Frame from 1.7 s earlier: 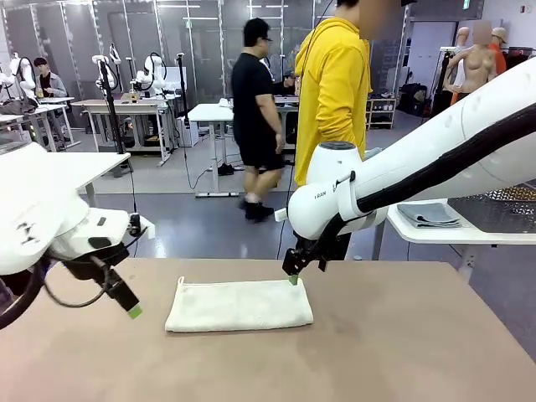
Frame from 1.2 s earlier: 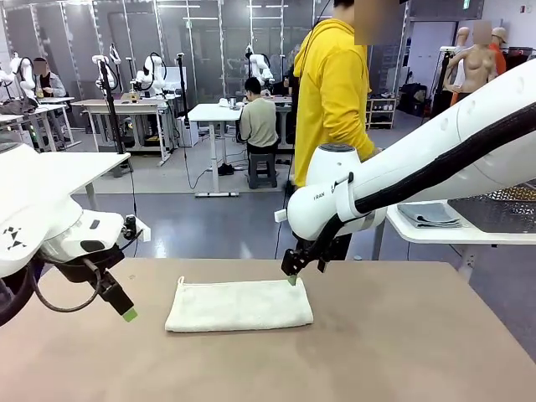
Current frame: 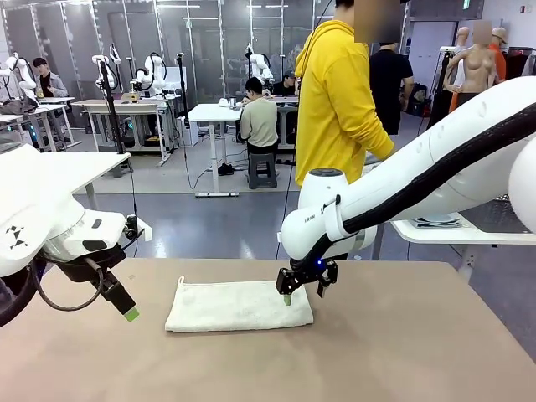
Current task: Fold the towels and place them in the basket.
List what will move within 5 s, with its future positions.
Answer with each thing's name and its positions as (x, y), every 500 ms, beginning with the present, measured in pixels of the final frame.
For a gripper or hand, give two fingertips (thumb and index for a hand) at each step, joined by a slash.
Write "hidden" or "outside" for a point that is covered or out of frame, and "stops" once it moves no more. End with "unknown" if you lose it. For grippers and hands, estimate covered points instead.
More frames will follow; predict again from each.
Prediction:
white towel: (240, 306) (240, 306) (242, 306) (245, 306) (256, 305) (269, 301) (269, 300) (259, 302) stops
hand on the left: (395, 152)/(400, 157) (391, 156)/(394, 163) (384, 156)/(385, 165) (371, 169)/(372, 178) outside outside outside outside outside outside outside
robot's right gripper: (319, 297)/(288, 303) (321, 301)/(291, 304) (305, 305)/(298, 306) (301, 303)/(297, 304) (305, 300)/(303, 301) (332, 279)/(330, 280) (294, 264)/(292, 264) (263, 279)/(261, 279) (251, 291)/(246, 292) (257, 287)/(234, 291) (261, 277)/(228, 280)

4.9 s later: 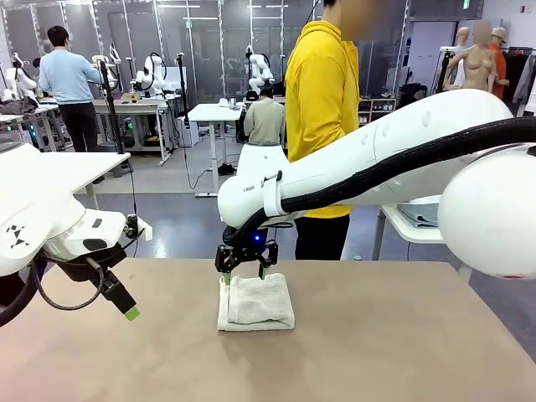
hand on the left: outside outside (441, 205)/(446, 216) (436, 209)/(443, 221) (432, 213)/(440, 224) outside outside (374, 198)/(371, 207) outside outside (338, 181)/(335, 192)
robot's left gripper: (134, 316)/(115, 294) (134, 316)/(115, 294) (134, 316)/(115, 294) (134, 316)/(115, 294) (134, 315)/(115, 294) (134, 315)/(115, 294) (134, 315)/(115, 294) (134, 315)/(115, 294) (130, 307)/(110, 285) (74, 251)/(58, 228) (37, 222)/(22, 199)
robot's right gripper: (259, 279)/(228, 283) (268, 279)/(235, 282) (264, 276)/(231, 279) (264, 277)/(231, 280) (284, 267)/(249, 265) (308, 292)/(277, 281) (302, 300)/(276, 285) (293, 305)/(268, 289) (290, 307)/(265, 291) (288, 307)/(263, 291) (279, 305)/(267, 298)

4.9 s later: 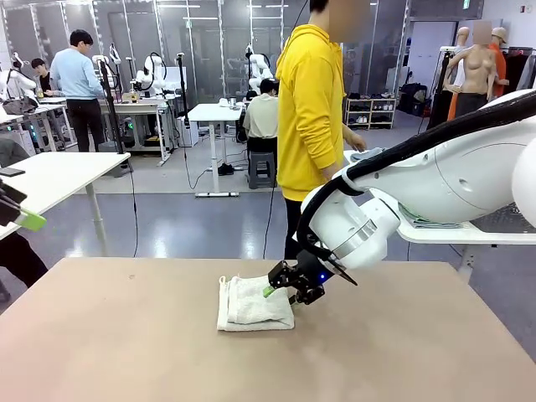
white towel: (256, 303) (249, 304) (249, 304) (289, 313) (328, 322) (371, 326) (406, 325) (417, 325) stops
light blue towel: (373, 157) (373, 157) (371, 157) (337, 174) (303, 191) (284, 201) (280, 210) (279, 221) (272, 225) (255, 228) (235, 230)
hand on the left: (339, 181)/(337, 191) (334, 183)/(330, 194) (329, 184)/(325, 194) (304, 189)/(303, 199) (280, 193)/(280, 203) (272, 190)/(273, 200) (276, 186)/(277, 196) (277, 192)/(276, 202) (272, 200)/(268, 209) (253, 205)/(249, 214) (231, 208)/(227, 217)
hand on the right: (358, 150)/(366, 151) (362, 152)/(371, 152) (362, 152)/(371, 153) (335, 156)/(342, 161) (308, 161)/(314, 168) (287, 165)/(289, 174) (283, 174)/(281, 184) (292, 186)/(291, 197) (296, 196)/(296, 205) (283, 201)/(285, 211) (261, 205)/(264, 213)
robot's right gripper: (279, 306)/(267, 298) (275, 308)/(267, 303) (273, 306)/(271, 305) (292, 301)/(290, 300) (353, 326)/(351, 325) (401, 333)/(399, 331) (435, 331)/(432, 330) (447, 327)/(444, 326) (461, 330)/(430, 318) (473, 303)/(434, 292) (456, 244)/(415, 243)

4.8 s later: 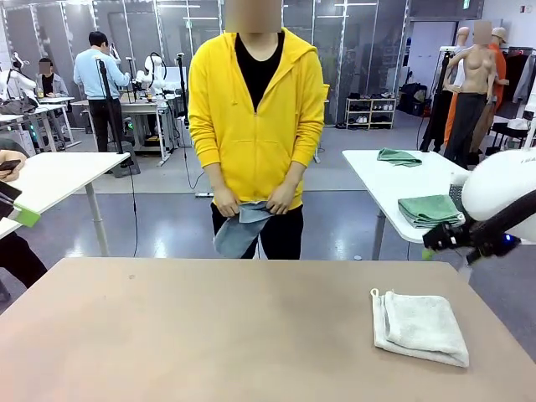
light blue towel: (241, 229) (226, 230) (226, 230) (230, 231) (234, 232) (242, 230) (265, 223) (279, 225) (270, 231) (242, 209) (231, 276)
hand on the left: (237, 207)/(233, 216) (222, 210)/(218, 219) (222, 210)/(218, 219) (228, 209)/(223, 218) (232, 209)/(228, 218) (239, 206)/(235, 216) (255, 197)/(251, 207) (253, 192)/(250, 200) (238, 193)/(234, 201) (188, 163)/(181, 172) (170, 213)/(165, 227)
hand on the right: (269, 203)/(271, 213) (250, 206)/(252, 214) (251, 205)/(253, 213) (259, 208)/(261, 216) (264, 209)/(267, 216) (272, 208)/(274, 216) (295, 203)/(292, 213) (313, 200)/(313, 209) (311, 205)/(311, 215) (307, 163)/(309, 174) (310, 208)/(312, 224)
robot's right gripper: (467, 264)/(426, 257) (453, 241)/(411, 247) (465, 156)/(420, 169) (440, 167)/(404, 187) (459, 187)/(426, 213) (452, 185)/(419, 210) stops

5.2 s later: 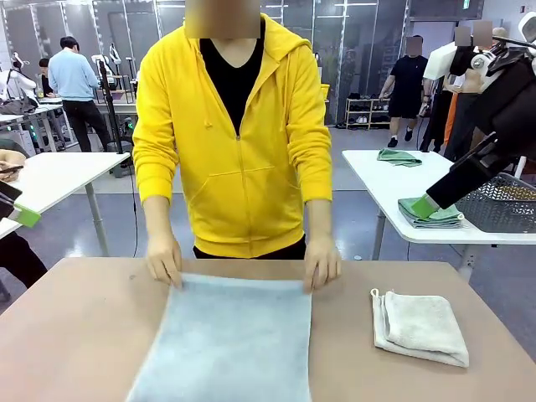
light blue towel: (232, 339) (240, 329) stops
hand on the left: (181, 271)/(180, 287) (188, 269)/(191, 285) (207, 248)/(214, 260) (218, 245)/(220, 256) (242, 244)/(238, 257) outside outside outside outside (355, 173)/(352, 184) (376, 158)/(376, 168)
hand on the right: (309, 273)/(307, 291) (307, 268)/(306, 284) (319, 252)/(327, 262) (317, 232)/(325, 241) (324, 209)/(329, 219) outside outside outside outside (376, 156)/(385, 157) (376, 139)/(385, 138)
robot's left gripper: (35, 220)/(20, 197) (35, 220)/(20, 197) (35, 220)/(20, 197) (35, 220)/(20, 197) (37, 252)/(37, 214) (78, 309)/(100, 262) (97, 336)/(118, 292) (100, 340)/(119, 297) (111, 353)/(131, 310) (137, 393)/(156, 352) outside/(164, 361)
robot's right gripper: (452, 185)/(419, 210) (452, 185)/(419, 210) (452, 185)/(419, 210) (452, 185)/(419, 210) (410, 201)/(394, 240) (338, 277)/(340, 329) (334, 327)/(338, 381) (333, 328)/(335, 381) (332, 333)/(334, 386) (318, 364)/outside (313, 374)/outside

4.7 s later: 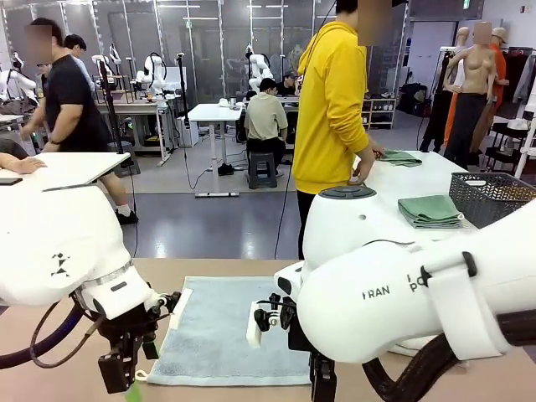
green towel: (399, 157) (390, 152) (388, 155) (390, 174) (401, 165) (435, 132) (405, 171) (401, 177) stops
hand on the left: (355, 173)/(352, 184) (390, 148)/(392, 157) (405, 151)/(404, 160) (406, 161)/(402, 172) (419, 156)/(413, 167) (449, 109)/(449, 117) (396, 165)/(391, 174) (405, 174)/(397, 184) (428, 171)/(419, 181) (425, 175)/(420, 184) (415, 176)/(412, 186)
hand on the right: (376, 156)/(385, 157) (376, 129)/(385, 126) (384, 126)/(393, 127) outside outside (420, 88)/(430, 93) outside outside outside outside outside
robot's left gripper: (138, 400)/(157, 359) (152, 400)/(167, 360) (152, 399)/(166, 358) outside/(166, 363) outside/(164, 366) (155, 399)/(164, 373) (159, 394)/(161, 388) (160, 394)/(160, 394) (160, 386)/(160, 386) (156, 364)/(156, 364) (154, 372)/(157, 365)
robot's right gripper: (314, 372)/outside (312, 374)/outside (312, 374)/outside (314, 379)/outside (314, 382)/outside (315, 395)/outside (321, 386)/(321, 397) (320, 387)/(320, 389) (317, 380)/(317, 382) (313, 352)/(313, 354) (312, 356)/(312, 358)

